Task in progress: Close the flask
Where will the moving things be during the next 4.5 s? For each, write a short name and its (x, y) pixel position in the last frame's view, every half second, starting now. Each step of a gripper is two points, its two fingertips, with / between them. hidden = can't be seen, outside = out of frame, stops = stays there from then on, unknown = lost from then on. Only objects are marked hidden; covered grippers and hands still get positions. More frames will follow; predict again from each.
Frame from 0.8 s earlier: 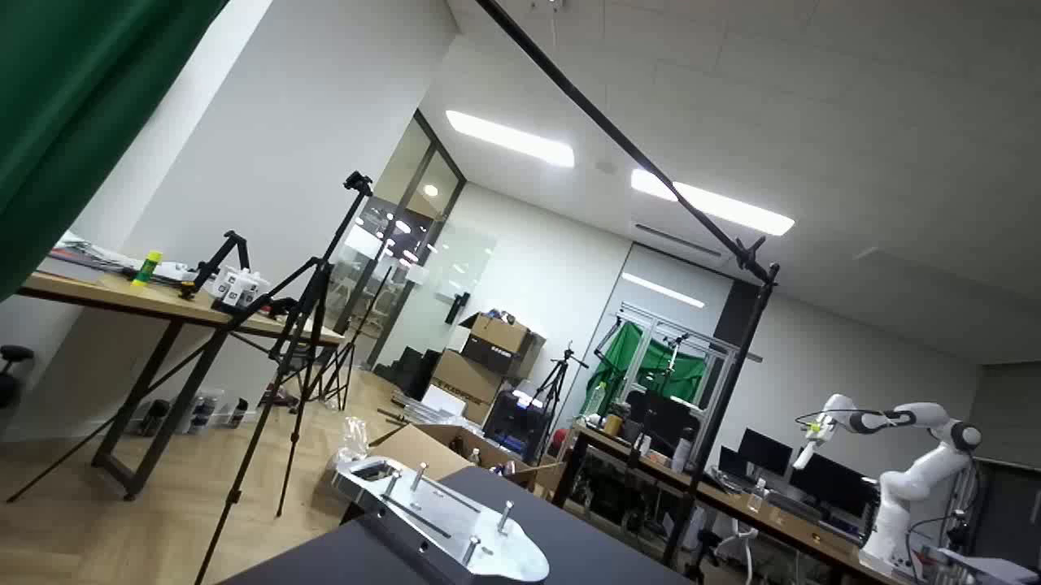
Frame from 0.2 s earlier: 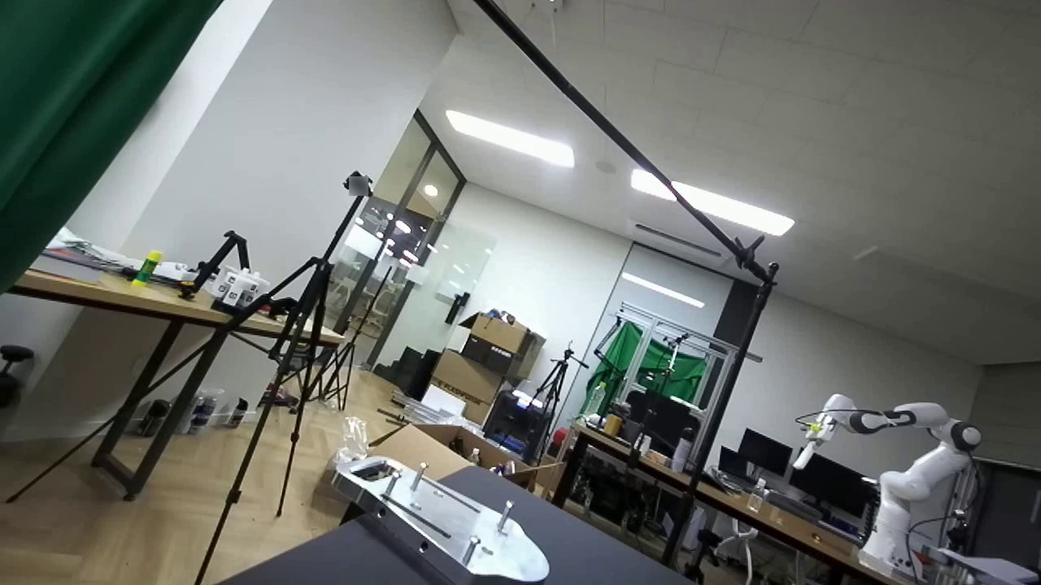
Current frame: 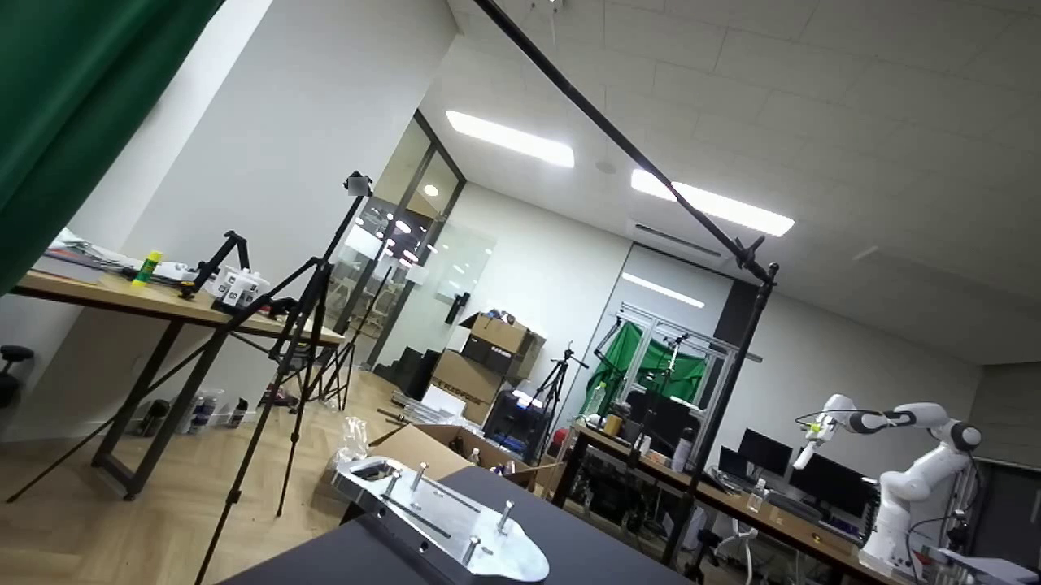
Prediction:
black robot gripper: outside outside outside outside (991, 548)/(1021, 557) (993, 562)/(1021, 571) (996, 574)/(1021, 581) (995, 578)/(1019, 583) (994, 535)/(1021, 544) outside

